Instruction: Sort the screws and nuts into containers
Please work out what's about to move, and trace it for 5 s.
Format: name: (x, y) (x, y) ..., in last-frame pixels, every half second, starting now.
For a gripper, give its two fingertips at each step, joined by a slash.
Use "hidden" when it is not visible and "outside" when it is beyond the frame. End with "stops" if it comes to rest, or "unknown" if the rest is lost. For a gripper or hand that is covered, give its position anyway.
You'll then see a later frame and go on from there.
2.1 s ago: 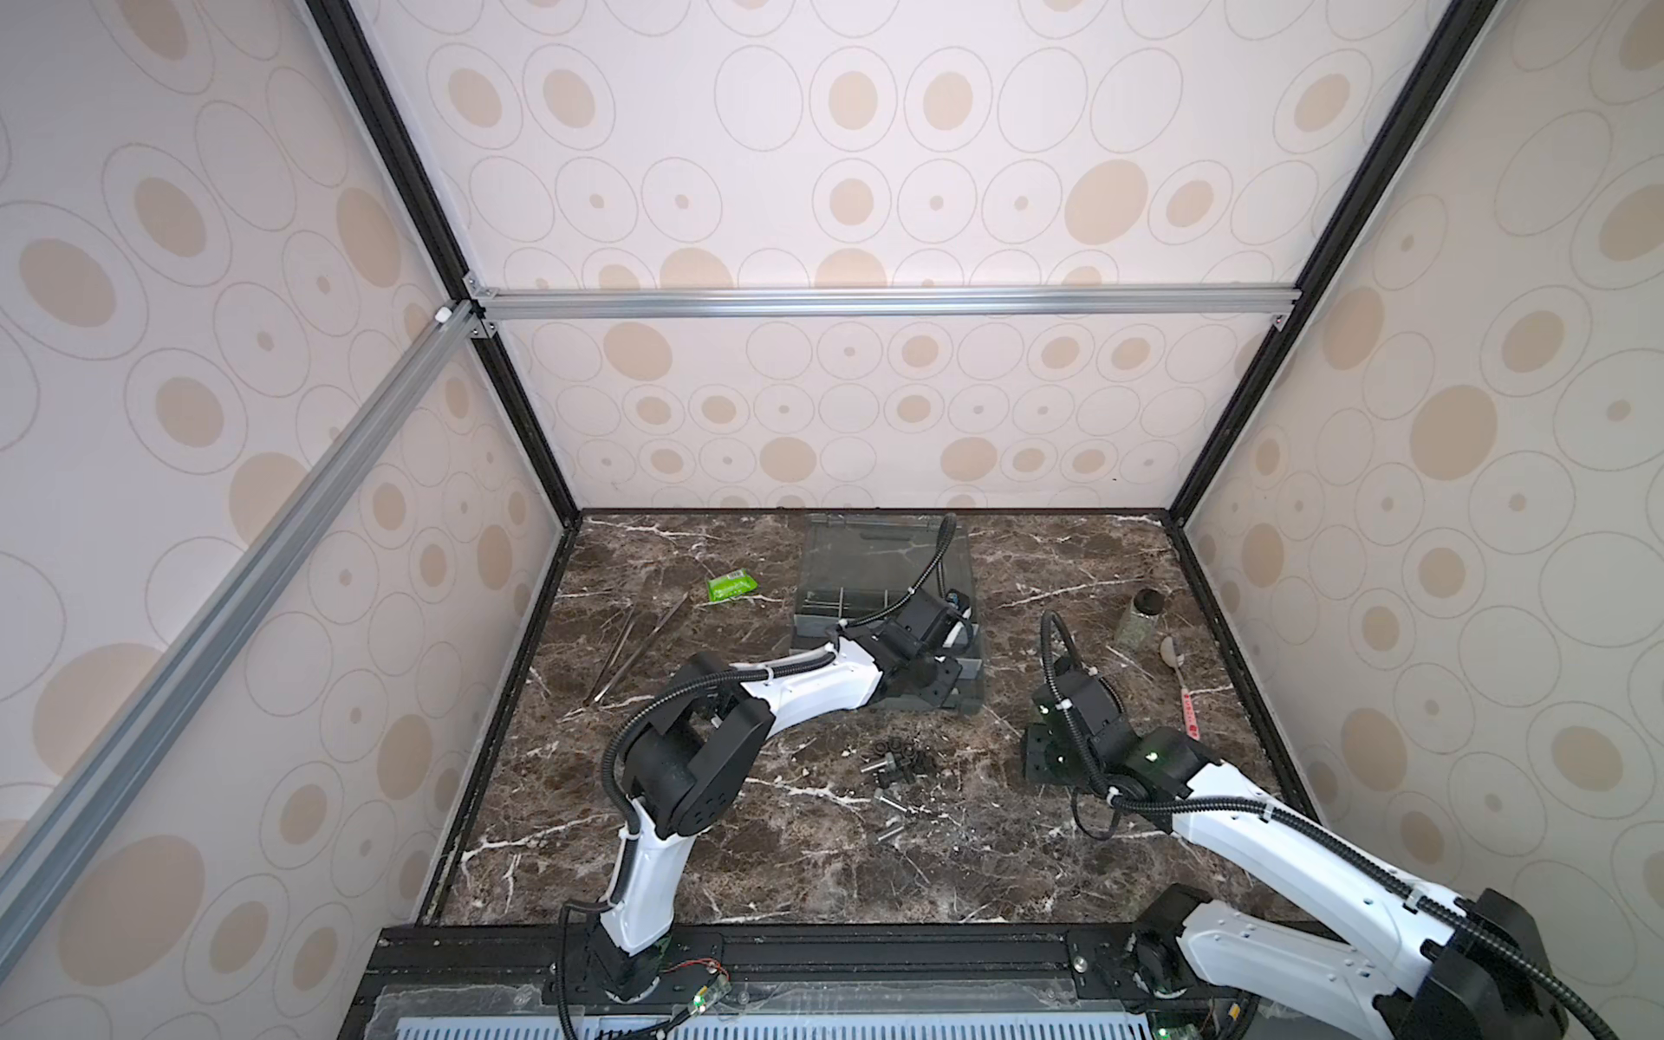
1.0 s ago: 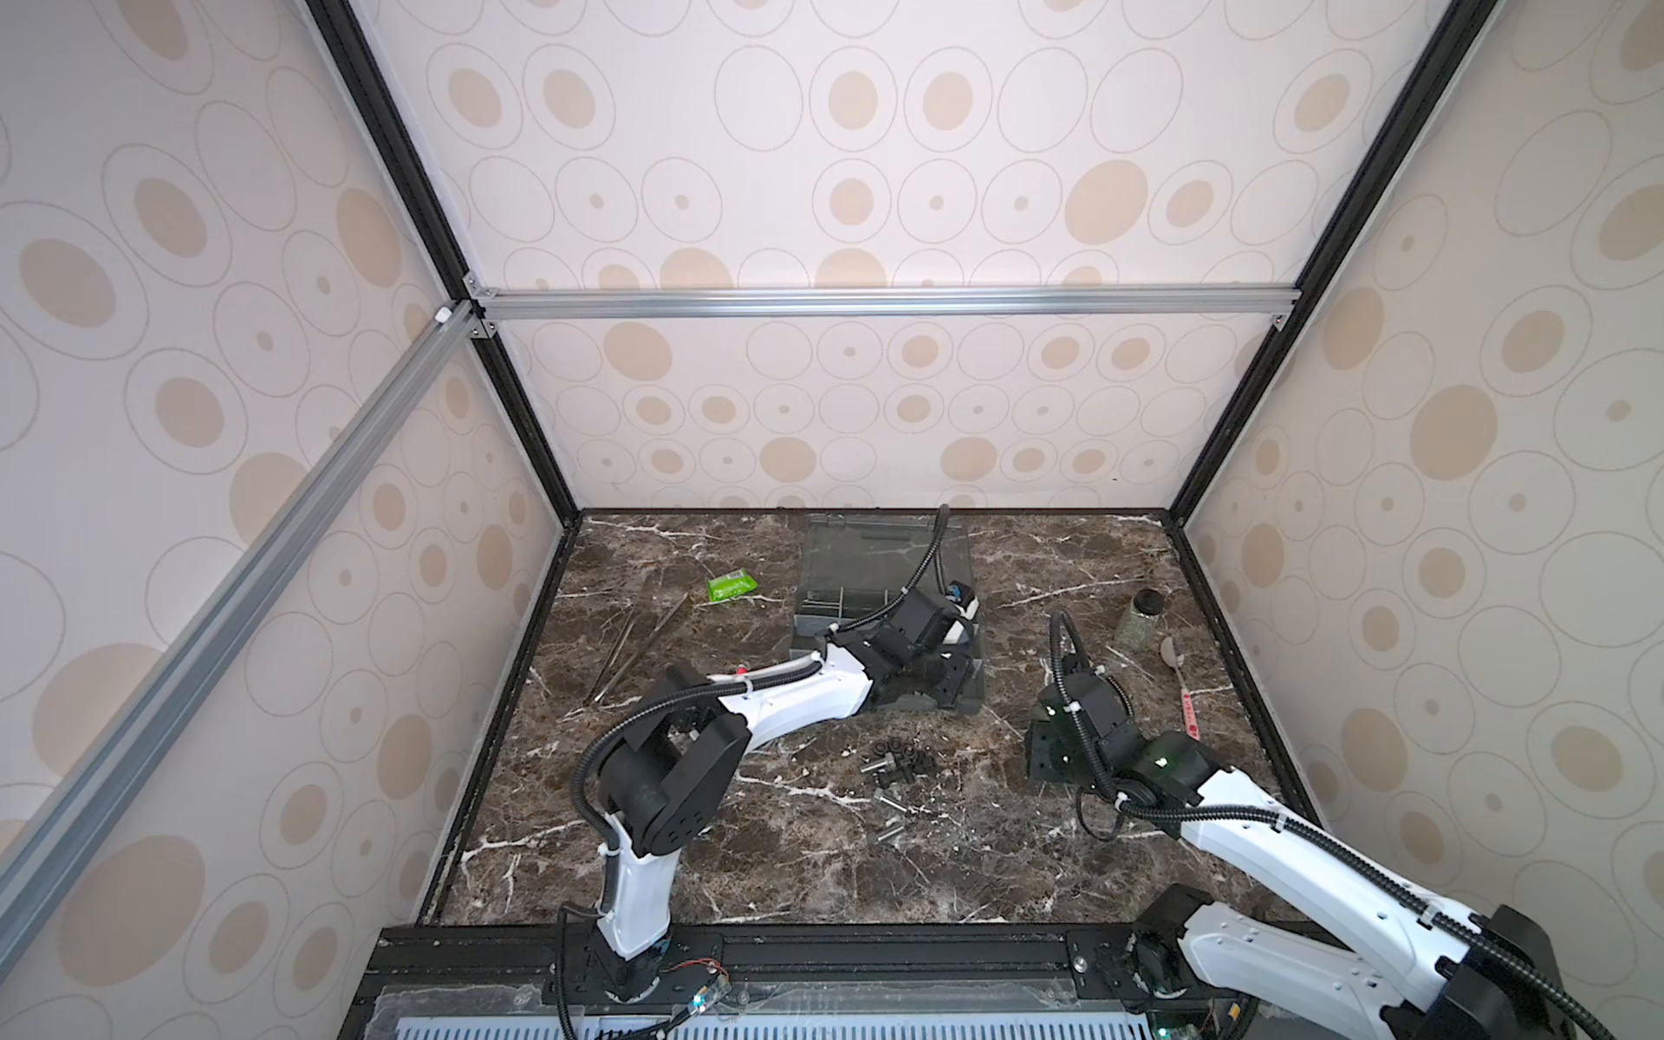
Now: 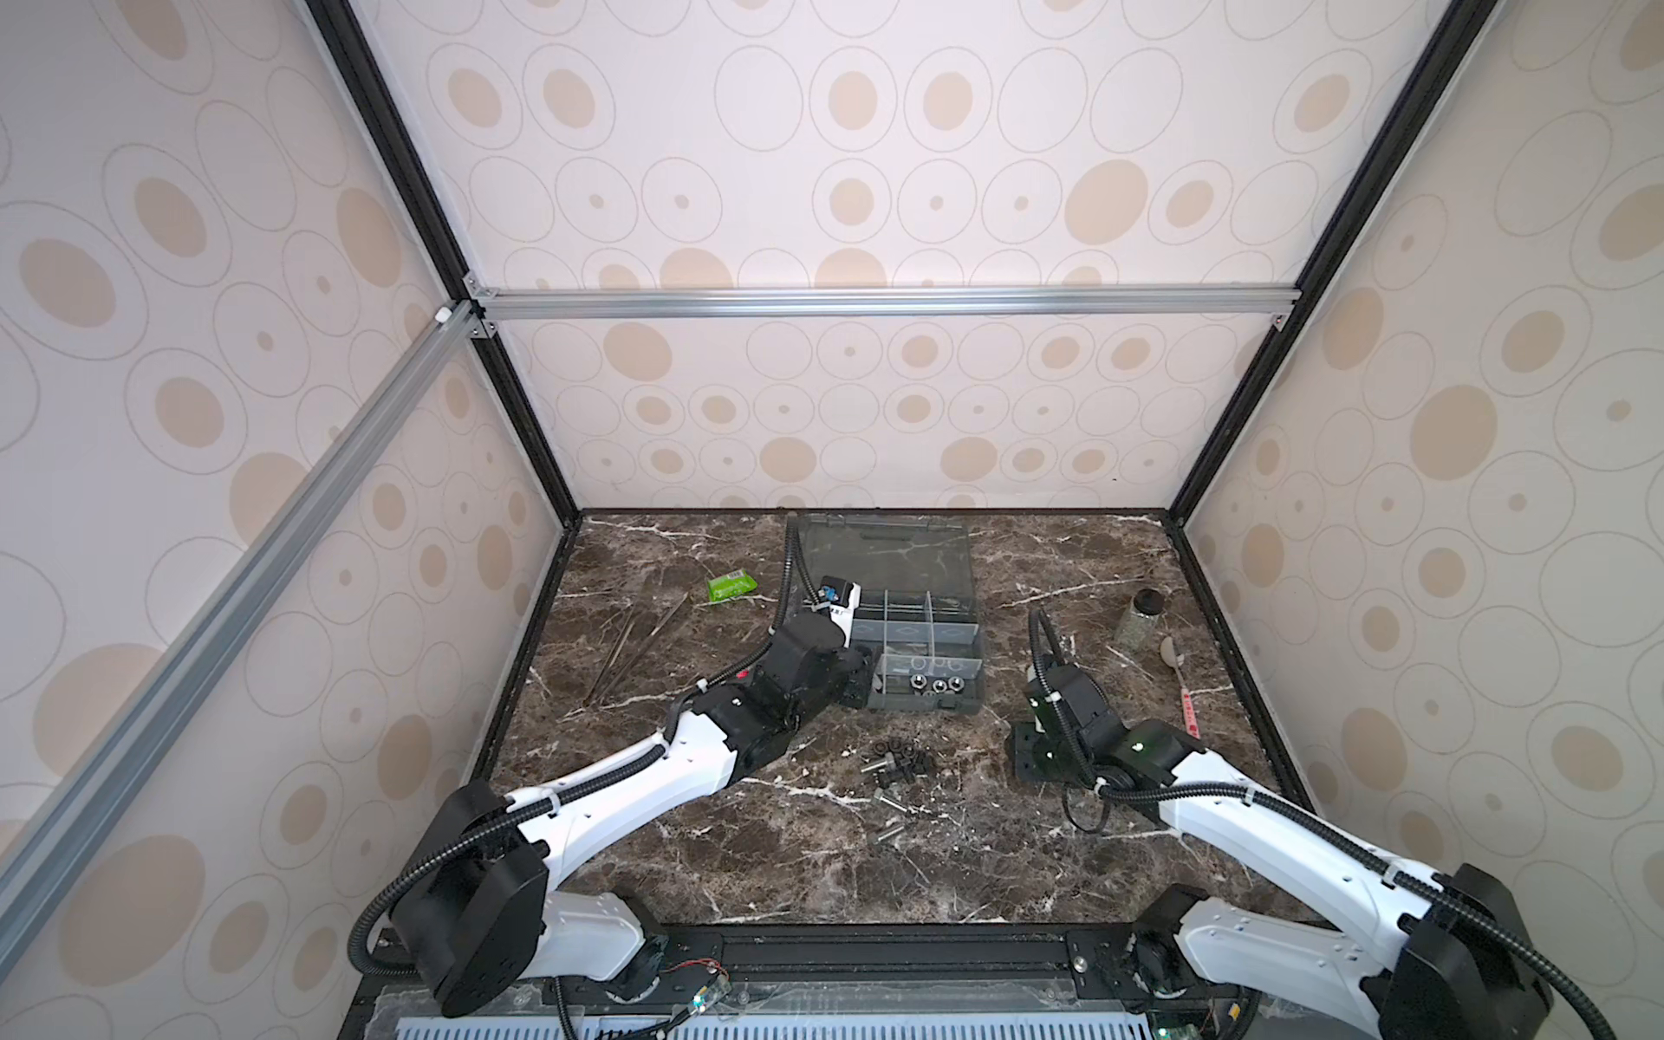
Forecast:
left gripper: (853, 707)/(871, 699) (819, 710)/(837, 703) (793, 727)/(811, 721) (765, 741)/(783, 736) (752, 751)/(770, 745) stops
right gripper: (1014, 777)/(1014, 757) (989, 762)/(986, 742) (955, 764)/(950, 745) (910, 766)/(905, 750) (889, 769)/(884, 755) (885, 772)/(879, 759) (887, 777)/(879, 766) (885, 780)/(880, 771) (884, 780)/(881, 772) (881, 767)/(879, 759) (890, 731)/(888, 723)

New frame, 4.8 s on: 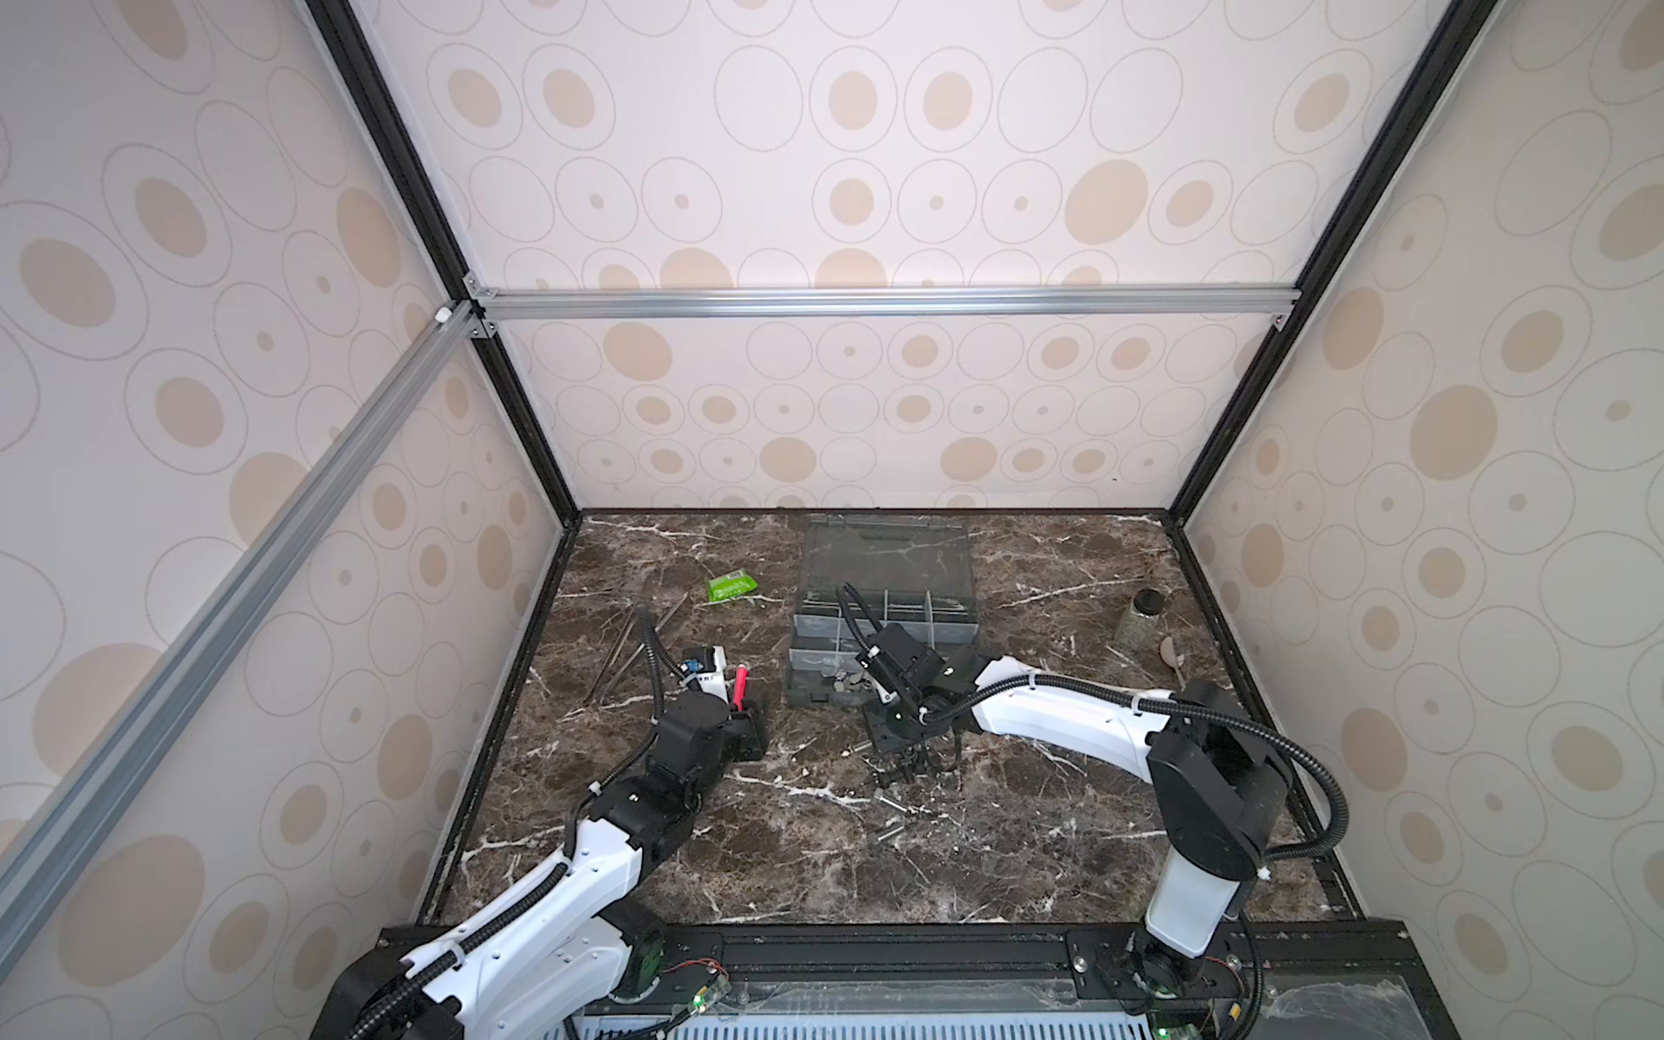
right gripper: (879, 754)/(876, 746) (917, 686)/(914, 678) (942, 652)/(940, 644) (946, 649)/(944, 642) (954, 650)/(949, 634) (958, 653)/(953, 637) (962, 655)/(957, 640) (955, 709)/(946, 693) (930, 769)/(919, 755) (908, 805)/(895, 792) (901, 819)/(888, 806)

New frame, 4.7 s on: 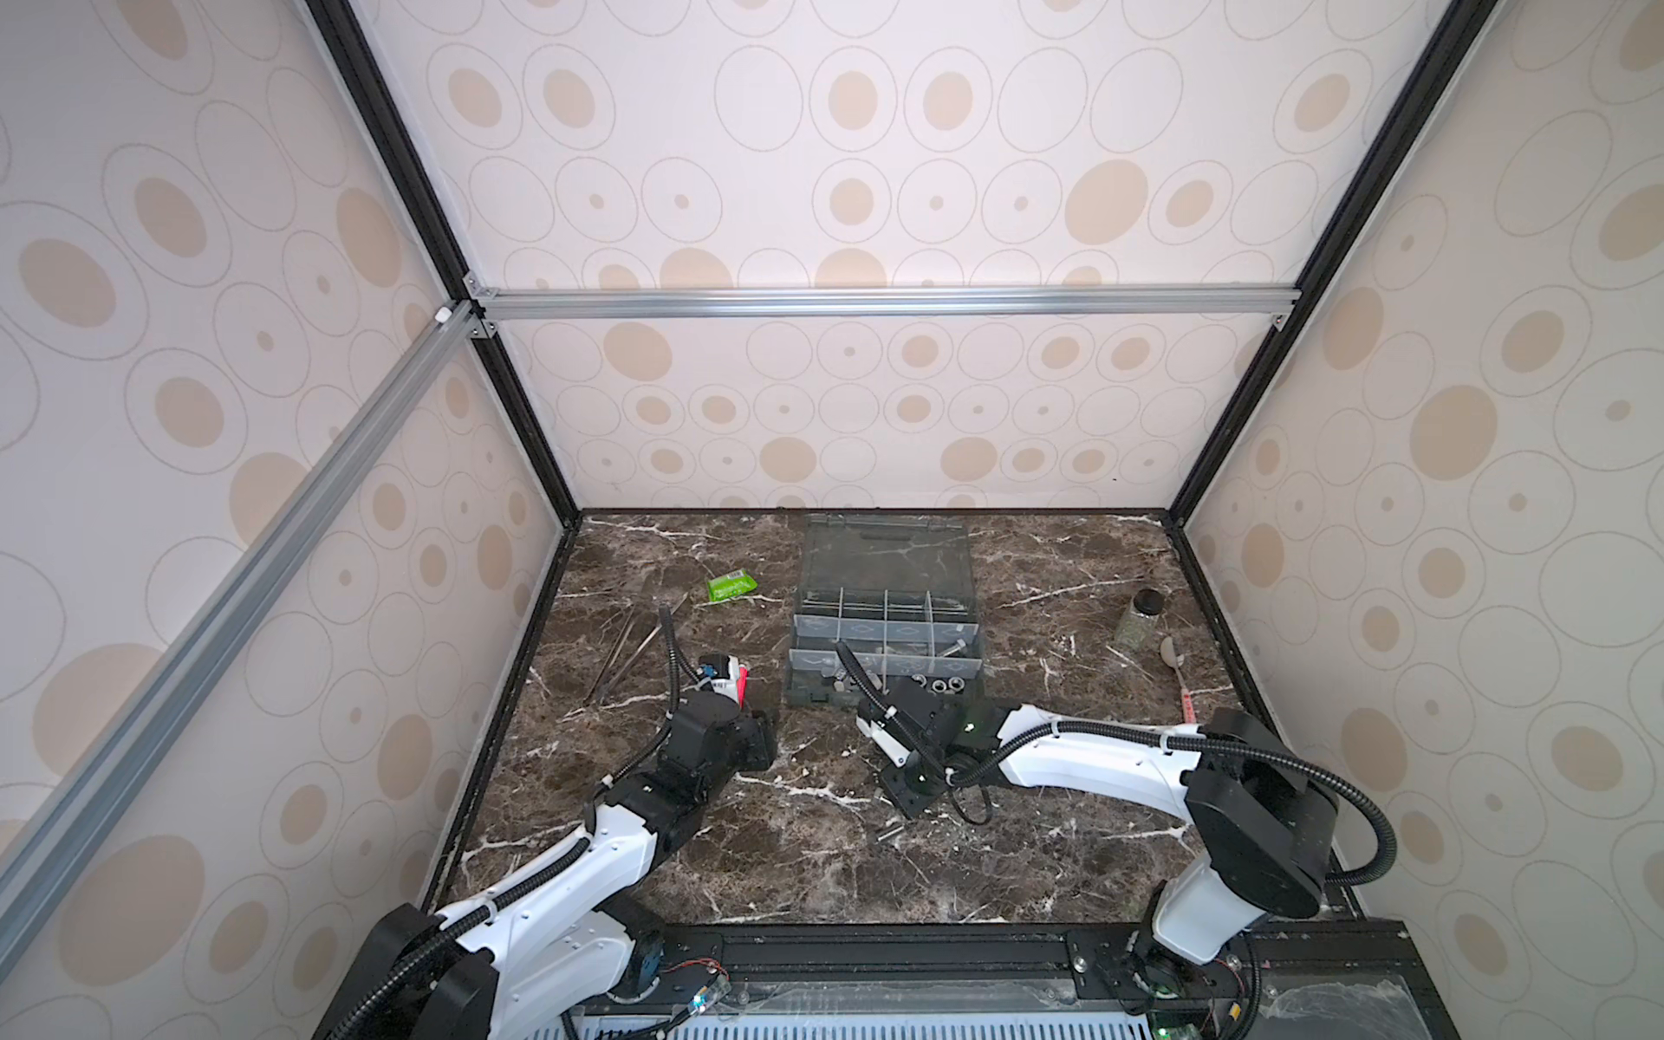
right gripper: (902, 814)/(889, 801) (900, 822)/(887, 809) (900, 829)/(887, 816) (895, 829)/(885, 820) (893, 827)/(885, 820) (892, 807)/(885, 799) (935, 702)/(930, 694) (948, 672)/(943, 665) (949, 668)/(939, 658) (958, 666)/(948, 654) (979, 681)/(971, 666)

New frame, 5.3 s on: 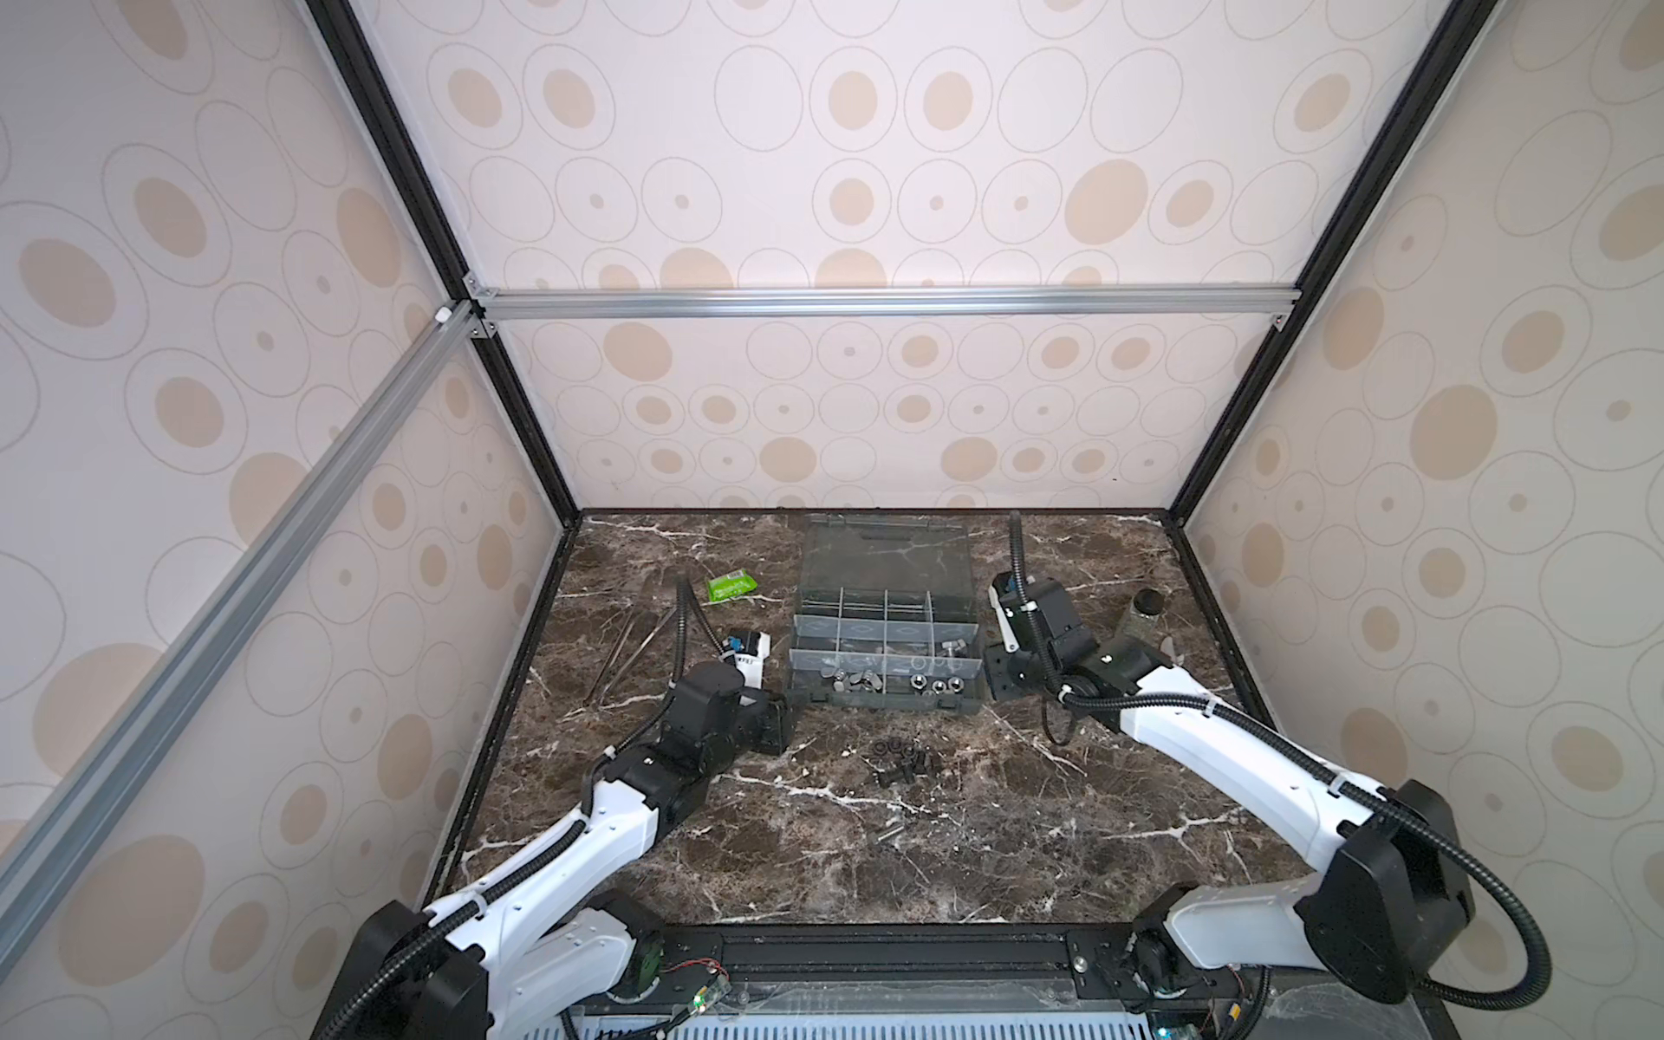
left gripper: (767, 751)/(785, 746) (820, 773)/(837, 764) (860, 806)/(876, 797) (876, 829)/(892, 822) (885, 844)/(901, 836) (890, 851)/(902, 845) (892, 853)/(900, 848) (906, 811)/(914, 806) (929, 741)/(937, 736) (952, 672)/(960, 667) (956, 659)/(966, 653)
right gripper: (996, 697)/(991, 679) (1016, 724)/(1012, 704) (1031, 742)/(1029, 721) (1041, 751)/(1038, 730) (1048, 755)/(1045, 734) (1052, 759)/(1049, 738) (1054, 762)/(1051, 741) (1061, 765)/(1059, 744) (1070, 769)/(1068, 748) stops

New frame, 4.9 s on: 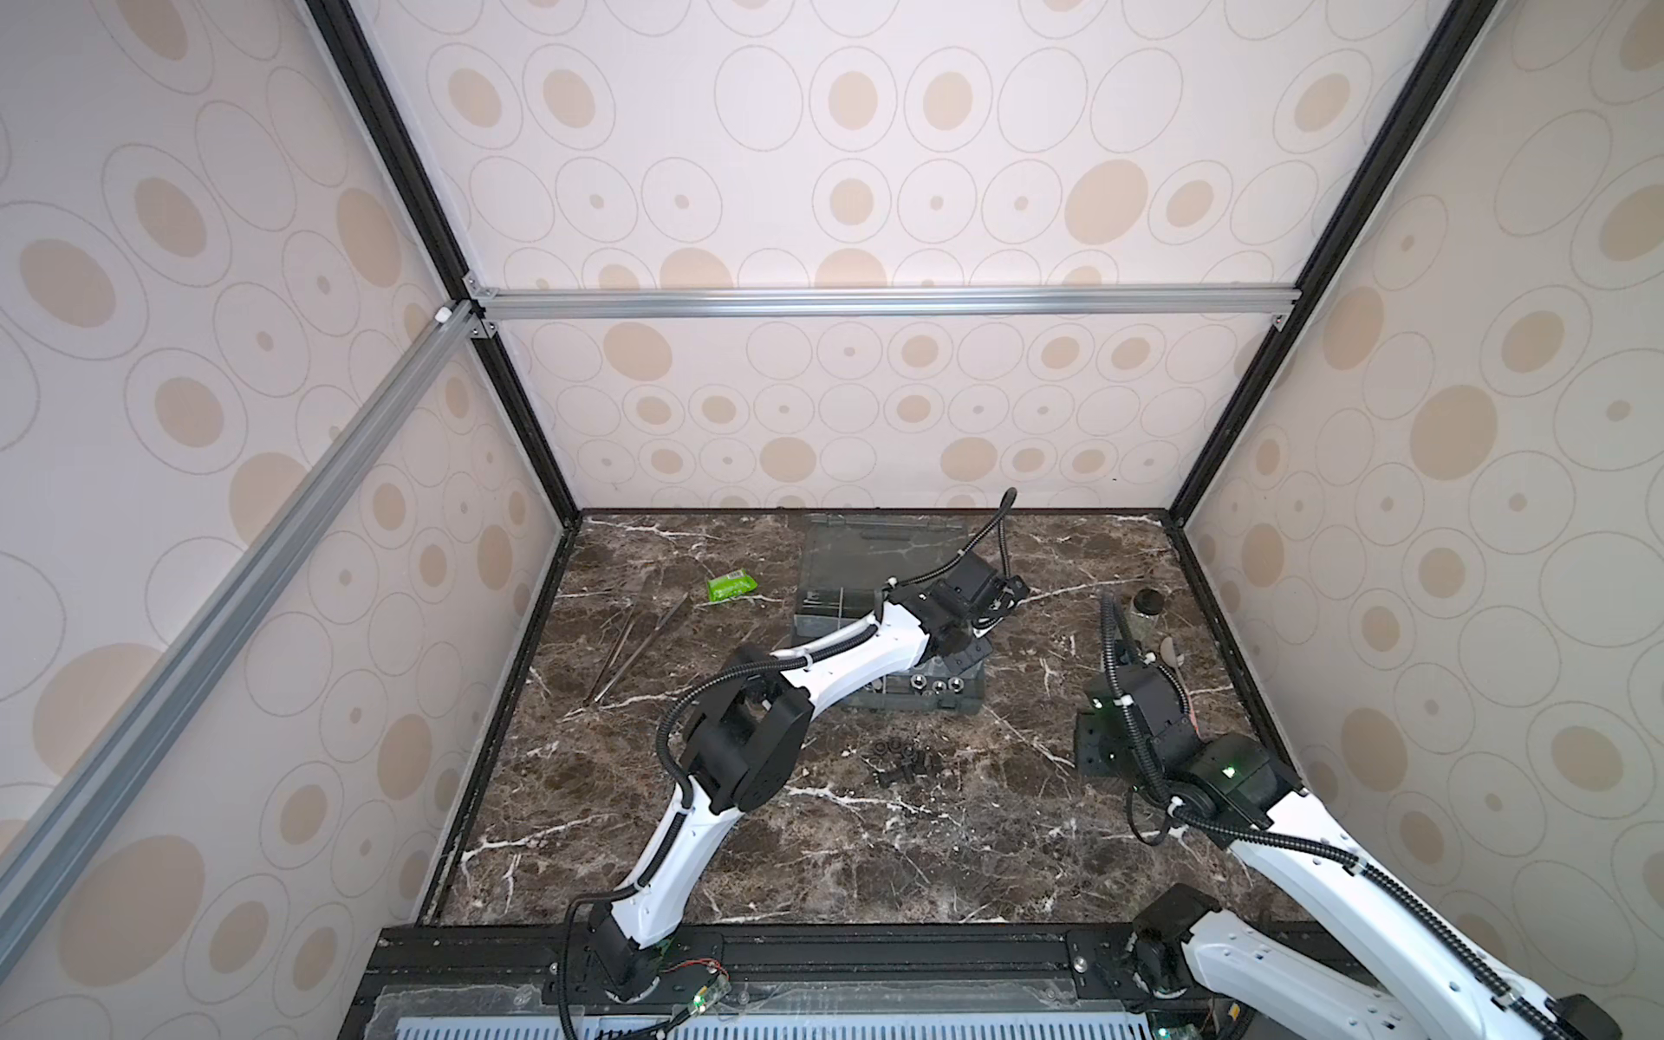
left gripper: (957, 658)/(965, 653) (953, 664)/(968, 654) (936, 670)/(952, 660) (901, 679)/(916, 669) (860, 708)/(877, 698) (829, 724)/(847, 716) (822, 723)/(840, 718) stops
right gripper: (1082, 775)/(1079, 754) (1082, 775)/(1079, 754) (1081, 775)/(1078, 754) (1069, 775)/(1067, 754) (1038, 777)/(1035, 756) (1001, 785)/(998, 764) (962, 785)/(959, 764) (937, 782)/(935, 764) (927, 777)/(925, 762) stops

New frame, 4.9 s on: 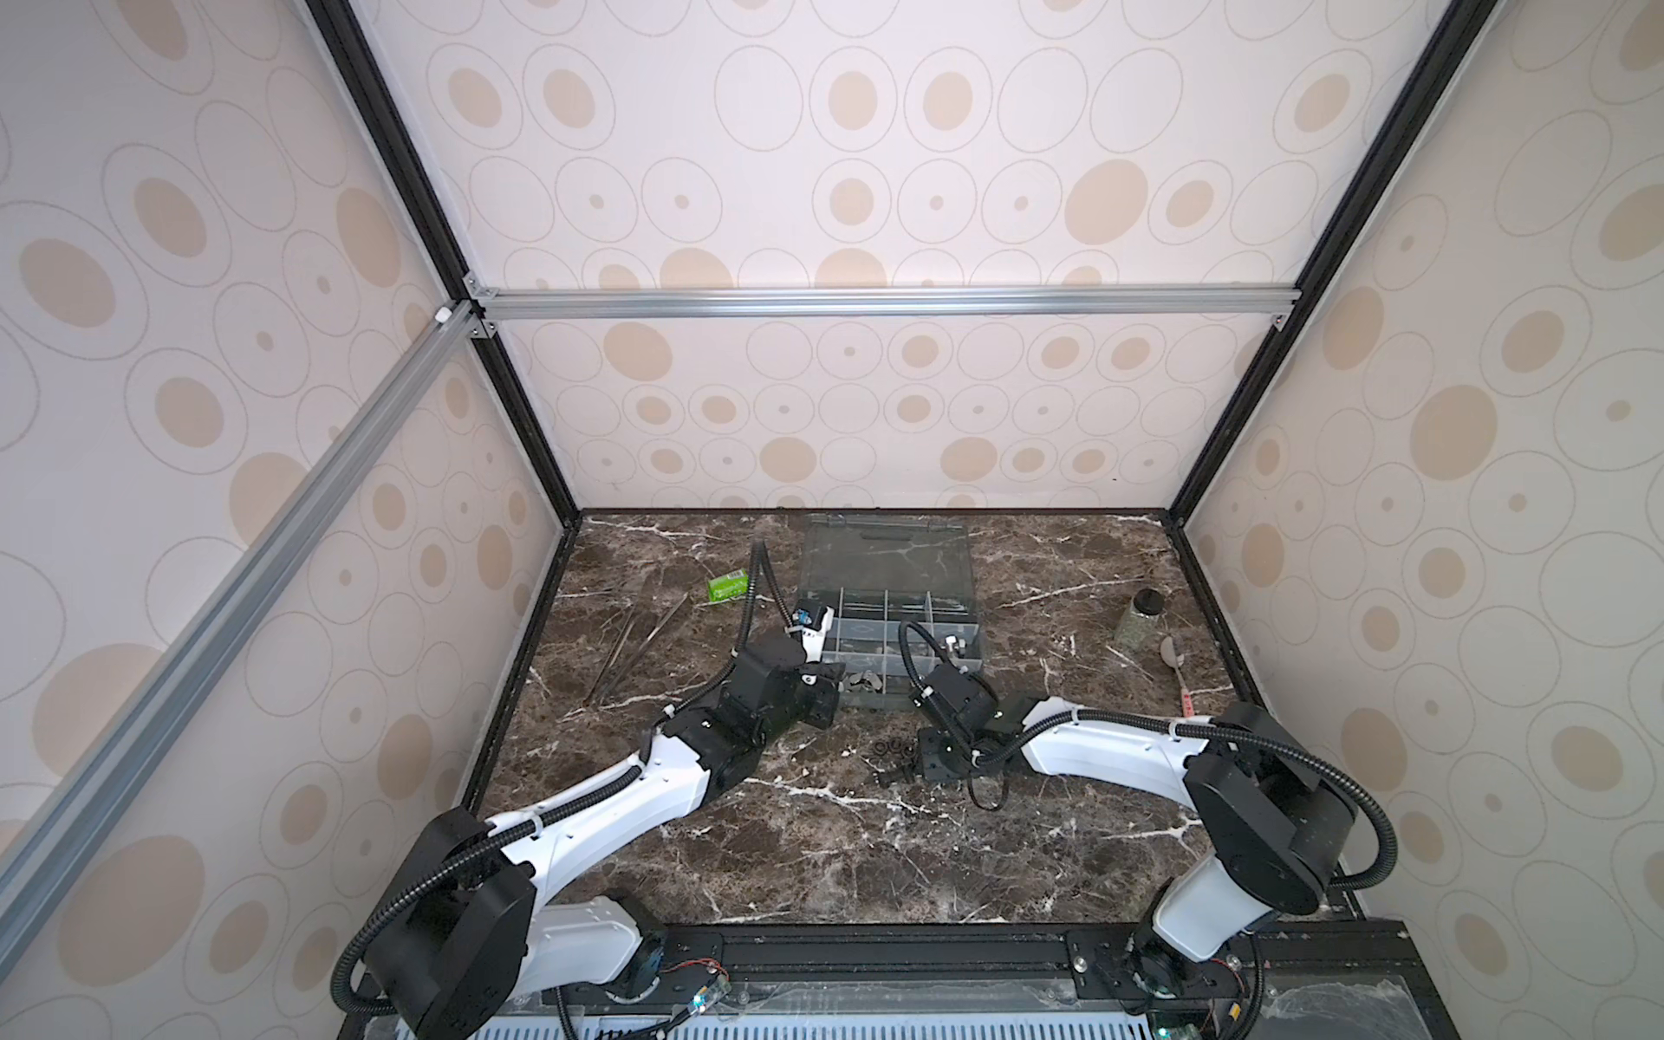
left gripper: (816, 725)/(835, 720) (811, 731)/(829, 725) (806, 736)/(824, 731) (804, 739)/(822, 734) (802, 742)/(820, 737) (809, 746)/(826, 740) (822, 749)/(838, 742) (836, 754)/(851, 746) (854, 767)/(870, 758) (873, 780)/(888, 770) (879, 783)/(894, 772)
right gripper: (923, 772)/(920, 764) (923, 770)/(920, 762) (923, 671)/(920, 663) (916, 663)/(914, 654) (910, 656)/(907, 646) (924, 666)/(921, 653) (951, 687)/(948, 672) (977, 710)/(975, 692) (1002, 740)/(1000, 720) (1027, 769)/(1025, 748) (1035, 775)/(1032, 754)

